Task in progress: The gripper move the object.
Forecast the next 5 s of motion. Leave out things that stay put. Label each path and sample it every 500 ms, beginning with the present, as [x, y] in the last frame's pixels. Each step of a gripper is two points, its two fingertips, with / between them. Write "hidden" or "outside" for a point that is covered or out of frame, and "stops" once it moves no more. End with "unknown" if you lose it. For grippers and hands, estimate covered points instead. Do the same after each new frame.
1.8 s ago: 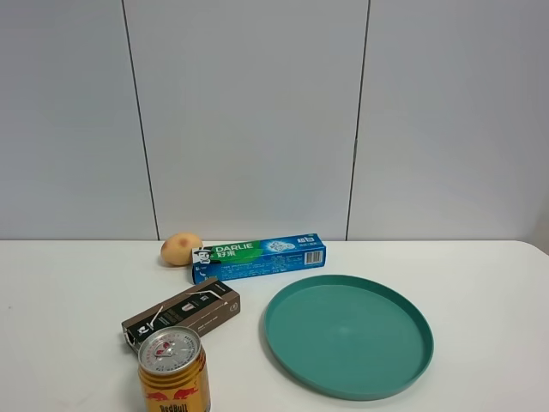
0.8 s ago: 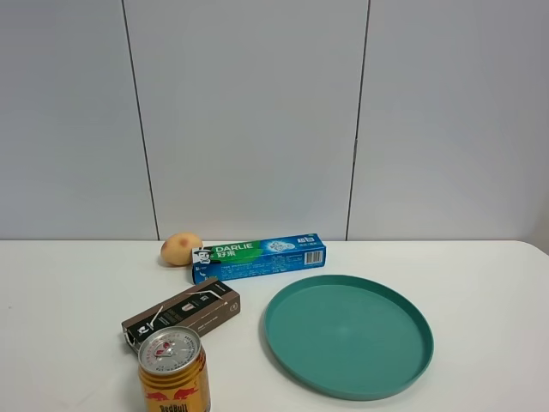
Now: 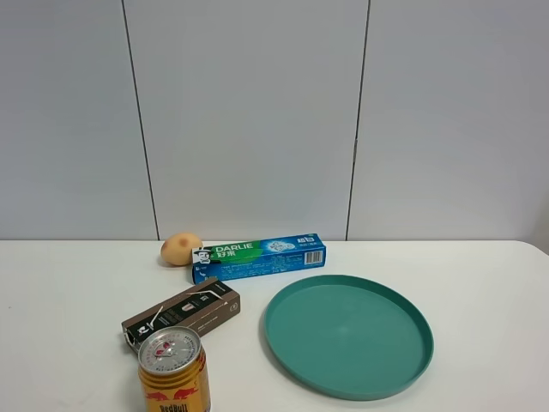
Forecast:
black robot gripper: outside outside outside outside outside [171, 187]/[230, 174] [221, 225]/[259, 194] [241, 249]/[266, 211] [241, 262]/[263, 228] [241, 268]/[261, 238] [239, 273]/[259, 244]

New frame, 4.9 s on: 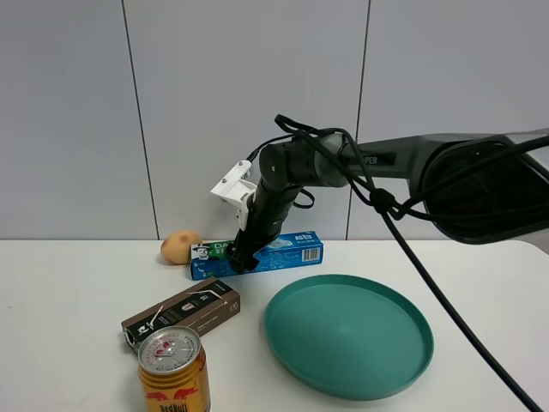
blue and green toothpaste box: [256, 256] [253, 256] [254, 258] [254, 260] [254, 260] [254, 260] [254, 260] [253, 260] [256, 193] [260, 123] hidden
black robot gripper: [240, 273]/[260, 244] [234, 273]/[256, 245] [233, 275]/[258, 244] [244, 273]/[260, 242] [245, 271]/[259, 240] [245, 272]/[258, 241] [245, 282]/[257, 249] [249, 277]/[256, 256] [250, 208]/[261, 189] [252, 136]/[266, 119] outside

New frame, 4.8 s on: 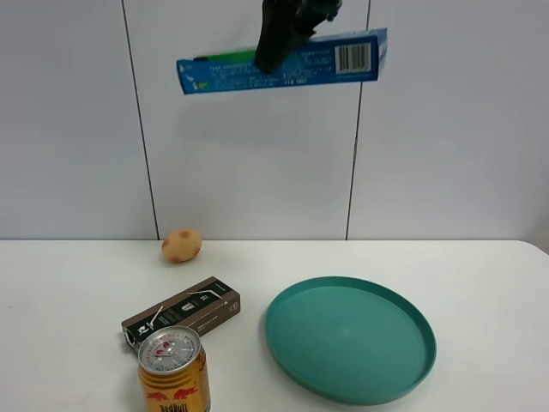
blue and green toothpaste box: [282, 63] hidden hidden [517, 78] [547, 182] [542, 235] [524, 272] [493, 281] [480, 293] [475, 309] [473, 321]
black robot gripper: [266, 73]/[280, 62] outside outside [474, 73]/[489, 63] outside outside [505, 268]/[535, 259] [471, 274]/[505, 268] [453, 282]/[486, 277] [441, 289]/[485, 283] [446, 231]/[512, 227]

